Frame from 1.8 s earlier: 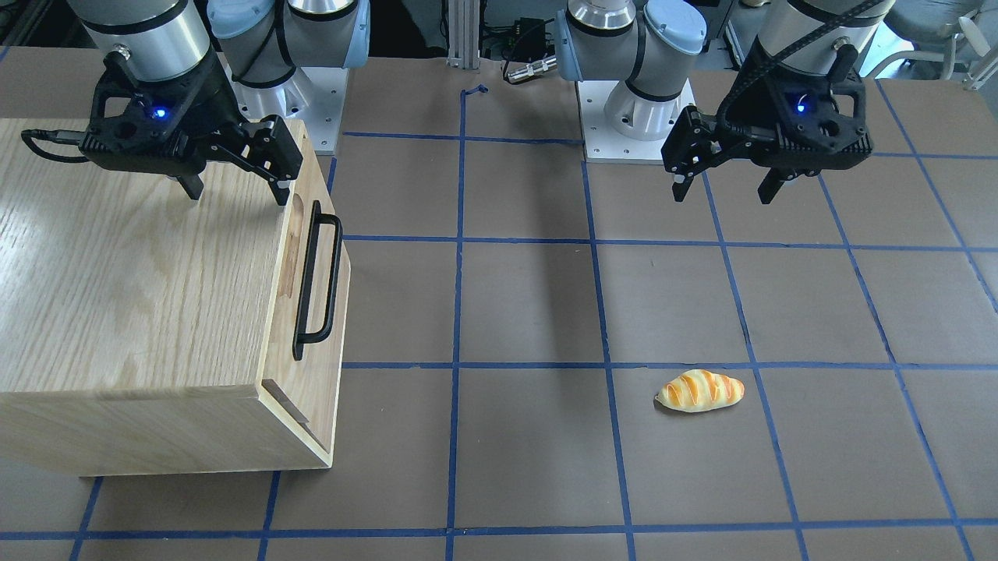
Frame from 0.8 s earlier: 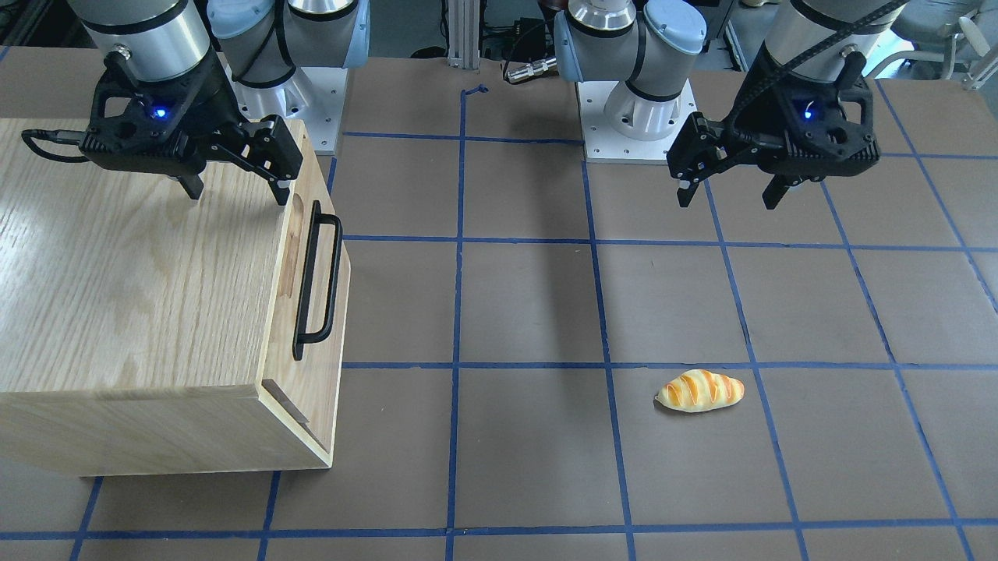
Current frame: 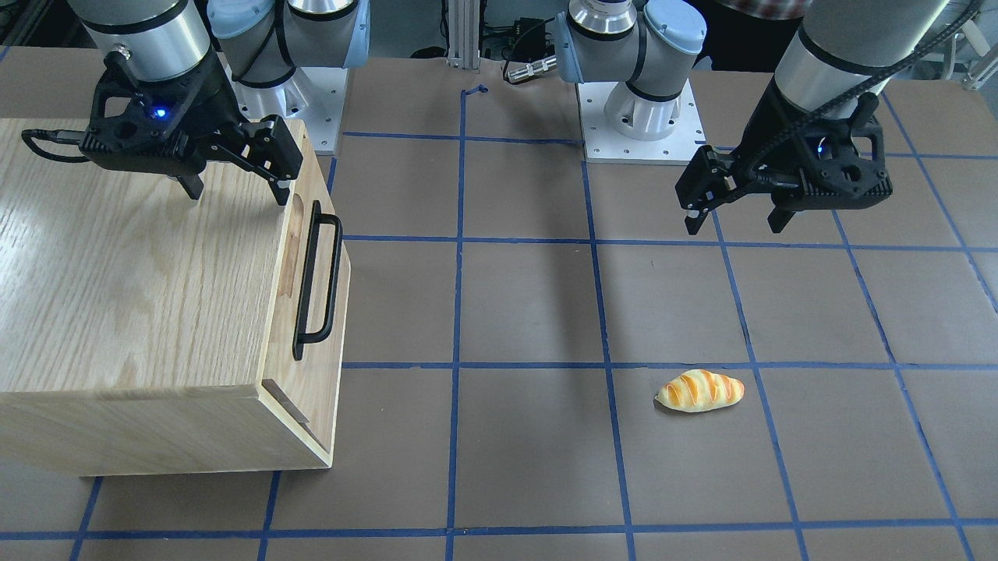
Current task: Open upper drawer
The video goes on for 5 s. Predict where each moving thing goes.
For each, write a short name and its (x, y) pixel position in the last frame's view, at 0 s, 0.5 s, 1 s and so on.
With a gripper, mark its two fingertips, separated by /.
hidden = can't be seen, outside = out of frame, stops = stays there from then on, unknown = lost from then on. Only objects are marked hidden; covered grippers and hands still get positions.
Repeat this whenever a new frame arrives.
robot's left gripper: (769, 225)/(693, 226) (704, 252)/(627, 253) (575, 270)/(500, 265) (475, 276)/(402, 269) (428, 280)/(353, 274) (404, 286)/(330, 281) (400, 291)/(327, 288) (394, 290)/(321, 287) (394, 295)/(322, 293) (397, 297)/(326, 295) (409, 302)/(338, 300)

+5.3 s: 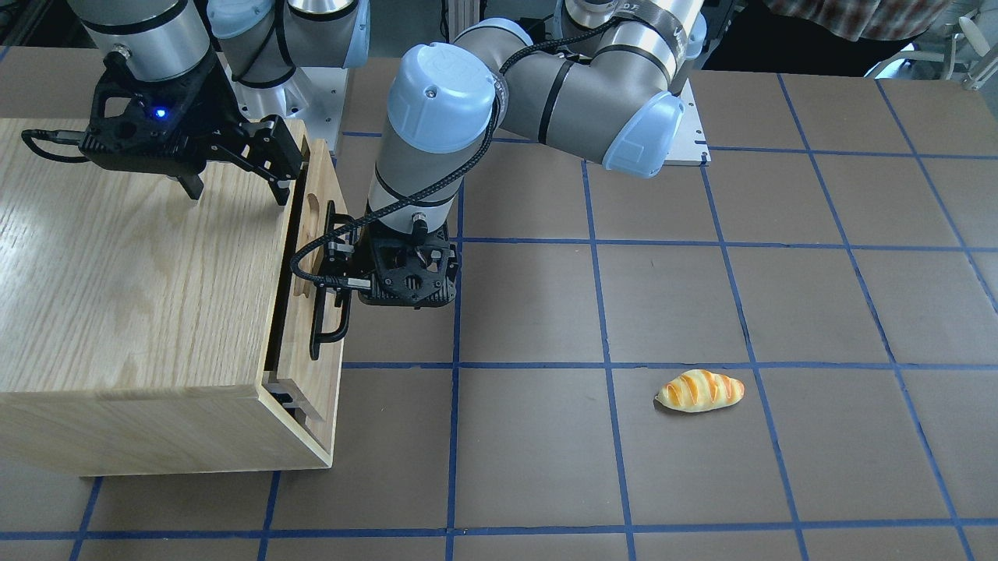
wooden upper drawer with black handle: (215, 277) (233, 277) (251, 277) (270, 277) (288, 277) (306, 277) (316, 277) (326, 277) (335, 277) stops
robot's left gripper: (413, 303)/(341, 301) (423, 308)/(351, 306) (446, 310)/(375, 309) (468, 316)/(397, 315) (486, 318)/(415, 318) (502, 324)/(431, 324) (518, 321)/(447, 321) (529, 324)/(458, 323) (536, 311)/(464, 310) (549, 285)/(474, 287) (650, 288)/(573, 287)

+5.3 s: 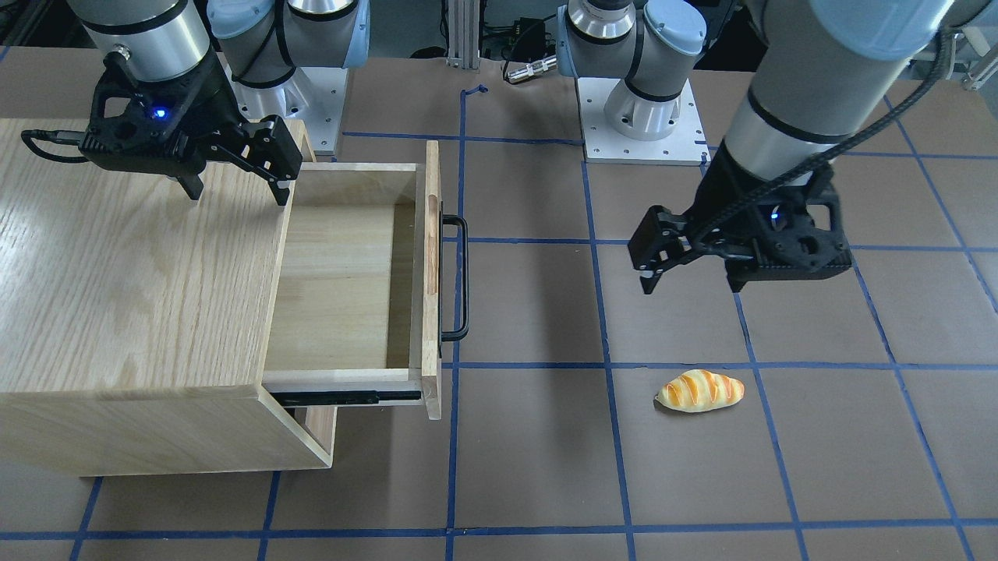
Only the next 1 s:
robot's left gripper: (759, 275)/(679, 279) (793, 250)/(713, 253) (770, 247)/(691, 247)

